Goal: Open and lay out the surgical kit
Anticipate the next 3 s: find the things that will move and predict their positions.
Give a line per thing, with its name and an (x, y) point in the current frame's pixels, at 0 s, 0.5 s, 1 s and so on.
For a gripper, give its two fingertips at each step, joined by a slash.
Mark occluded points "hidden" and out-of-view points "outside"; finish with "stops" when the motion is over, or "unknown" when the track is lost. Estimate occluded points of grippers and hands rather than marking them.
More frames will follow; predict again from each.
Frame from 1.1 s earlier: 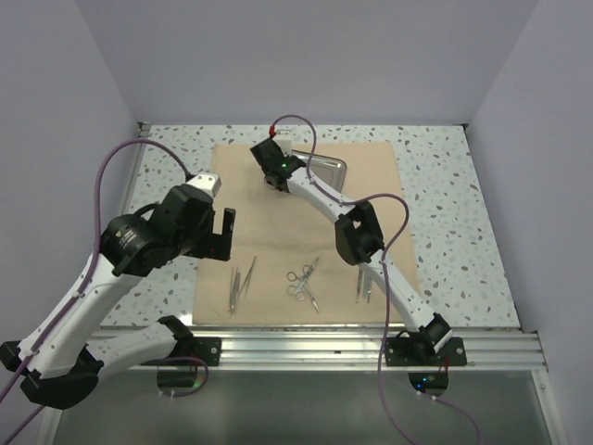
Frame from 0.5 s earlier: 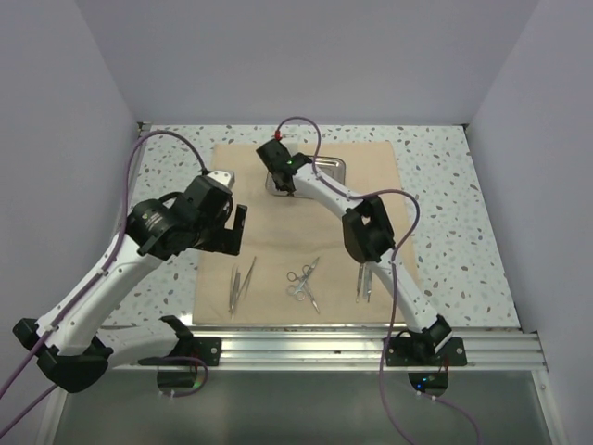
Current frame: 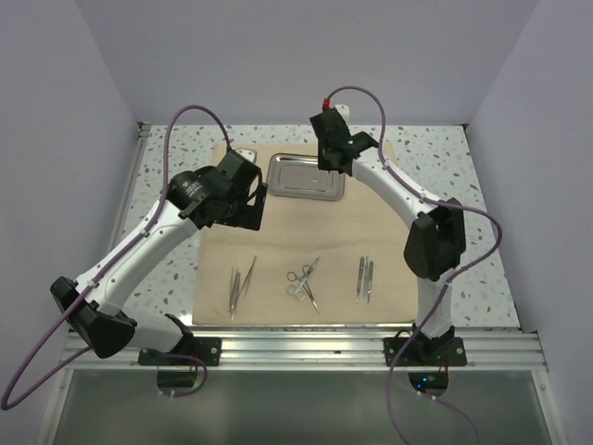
robot's left gripper: (216, 213)/(253, 221) (224, 228)/(259, 236) (208, 255)/(242, 263) (196, 271)/(230, 280) (202, 265)/(235, 274) (199, 256)/(234, 265) (192, 251)/(230, 255)
robot's right gripper: (329, 164)/(329, 164) (294, 252)/(294, 252) (300, 302)/(301, 302) (288, 311)/(312, 311) (247, 302)/(286, 300) (295, 294)/(334, 289) (350, 279)/(383, 269)

